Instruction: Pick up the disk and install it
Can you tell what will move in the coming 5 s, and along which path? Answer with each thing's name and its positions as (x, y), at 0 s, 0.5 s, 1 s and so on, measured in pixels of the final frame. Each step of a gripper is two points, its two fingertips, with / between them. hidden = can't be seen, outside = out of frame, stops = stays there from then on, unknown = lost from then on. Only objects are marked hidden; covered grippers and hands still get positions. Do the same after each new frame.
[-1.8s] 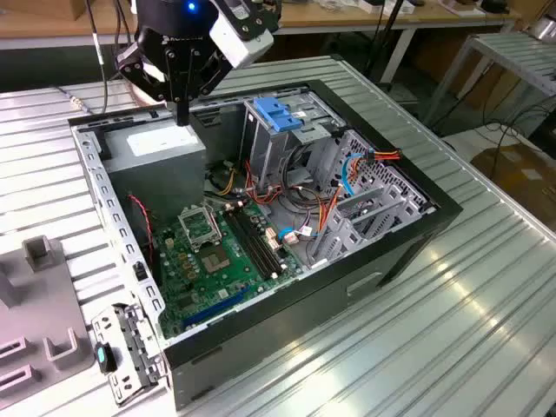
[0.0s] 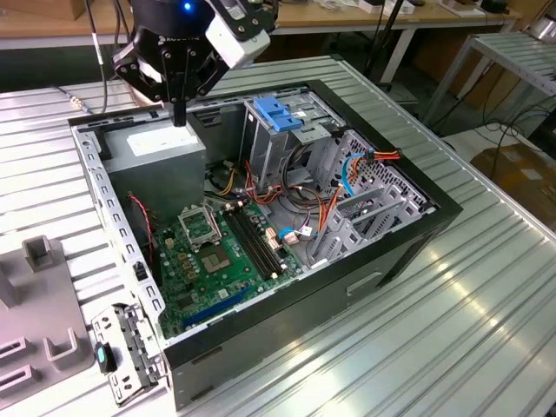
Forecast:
gripper: (181, 125)/(181, 125) (180, 125)/(180, 125) (179, 125)/(178, 126) (178, 126)/(177, 126) (177, 126)/(177, 126) (176, 126)/(175, 126) (175, 126)/(174, 126) (173, 127)/(173, 127) stops

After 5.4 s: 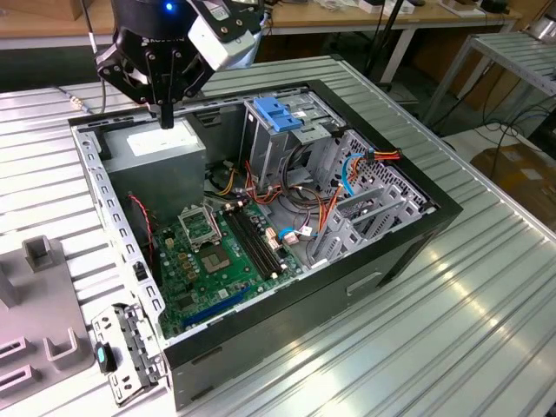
gripper: (169, 127)/(169, 128) (168, 128)/(168, 128) (167, 128)/(166, 128) (166, 128)/(165, 128) (165, 128)/(164, 128) (161, 129)/(161, 129) (158, 130)/(157, 130) (155, 130)/(155, 130) (153, 131)/(152, 131) (150, 131)/(150, 131) (148, 132)/(147, 132)

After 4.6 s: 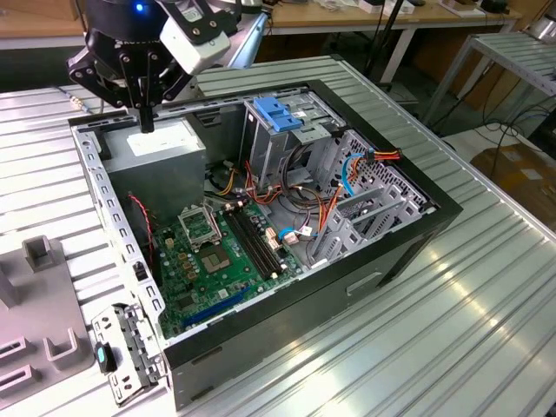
gripper: (150, 131)/(149, 132) (147, 132)/(147, 132) (145, 133)/(144, 133) (141, 133)/(141, 133) (138, 134)/(137, 134) (135, 135)/(134, 135) (131, 135)/(131, 136) (129, 136)/(129, 136) (126, 137)/(125, 137) (123, 137)/(122, 137) (120, 138)/(120, 138)

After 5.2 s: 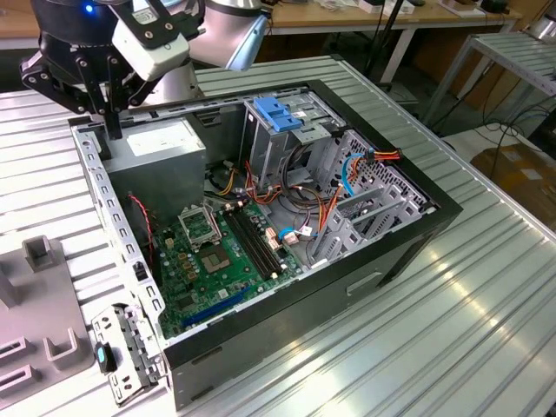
gripper: (119, 138)/(118, 138) (116, 139)/(115, 139) (112, 140)/(112, 140) (110, 140)/(109, 140) (108, 140)/(108, 141) (106, 141)/(105, 141) (105, 141)/(104, 141) (102, 142)/(102, 142) (100, 142)/(100, 142) (98, 143)/(97, 143) (95, 143)/(94, 143)

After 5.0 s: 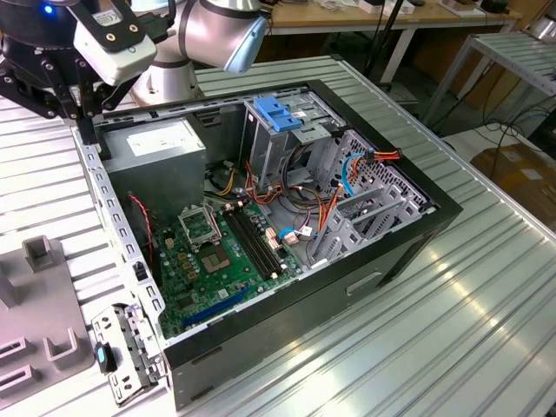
gripper: (95, 143)/(94, 143) (88, 145)/(87, 145) (81, 146)/(80, 147) (75, 148)/(75, 148) (71, 148)/(71, 149) (67, 149)/(66, 150) (62, 151)/(62, 151) (57, 152)/(56, 152) (53, 153)/(53, 153) (49, 154)/(49, 154) (45, 155)/(45, 155)

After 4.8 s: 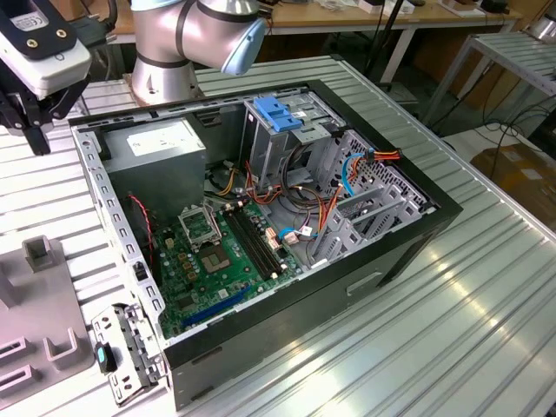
gripper: (47, 154)/(47, 154) (43, 155)/(42, 155) (37, 156)/(37, 157) (30, 158)/(29, 158) (25, 159)/(24, 159) (18, 161)/(18, 161) (10, 162)/(9, 162) outside outside outside outside

